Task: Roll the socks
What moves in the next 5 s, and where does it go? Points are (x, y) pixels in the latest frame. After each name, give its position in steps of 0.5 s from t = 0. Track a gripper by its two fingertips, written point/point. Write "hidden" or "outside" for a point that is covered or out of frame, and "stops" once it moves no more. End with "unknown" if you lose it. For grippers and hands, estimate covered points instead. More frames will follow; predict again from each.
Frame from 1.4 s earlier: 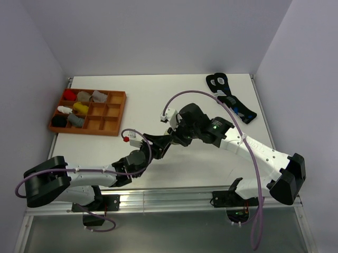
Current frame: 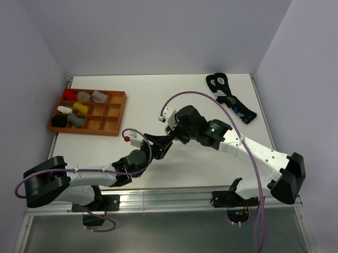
cream rolled sock: (171, 135) (170, 134) (169, 134) (169, 134) (168, 134) (168, 134) (168, 134) (168, 134) (166, 134) (161, 133) (145, 120)
robot's left gripper: (171, 141)/(173, 135) (170, 140)/(172, 134) (166, 138)/(167, 133) (167, 138)/(168, 132) (168, 137)/(169, 131) (171, 136)/(171, 130) (171, 135)/(172, 129) (171, 134)/(172, 130) (168, 133)/(169, 131) (165, 132)/(166, 130) (152, 125)/(154, 123)
robot's right gripper: (175, 136)/(176, 133) (174, 135)/(175, 132) (172, 137)/(174, 134) (172, 136)/(174, 133) (171, 137)/(173, 135) (172, 137)/(173, 135) (171, 139)/(173, 136) (170, 141)/(171, 138) (167, 141)/(169, 138) (166, 142)/(168, 136) (173, 140)/(177, 132)

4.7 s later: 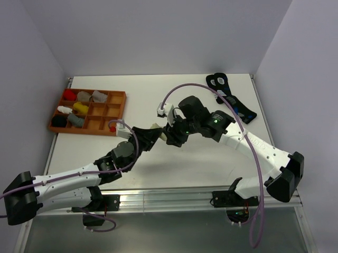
cream rolled sock: (158, 132) (133, 110) (104, 102) (101, 104) (98, 107) (97, 109) (96, 108) stops
robot's left gripper: (159, 130)/(161, 128) (132, 108)/(133, 106) (103, 101)/(104, 98) (98, 102)/(99, 99) (97, 108)/(98, 105) (96, 109)/(97, 106) (96, 109)/(98, 106) (95, 109)/(98, 106) (94, 111)/(97, 106) (92, 112)/(96, 106) (88, 103)/(92, 97)
robot's right gripper: (166, 143)/(170, 135) (183, 133)/(188, 124) (190, 131)/(194, 123) (191, 131)/(195, 123) (190, 132)/(194, 125) stops

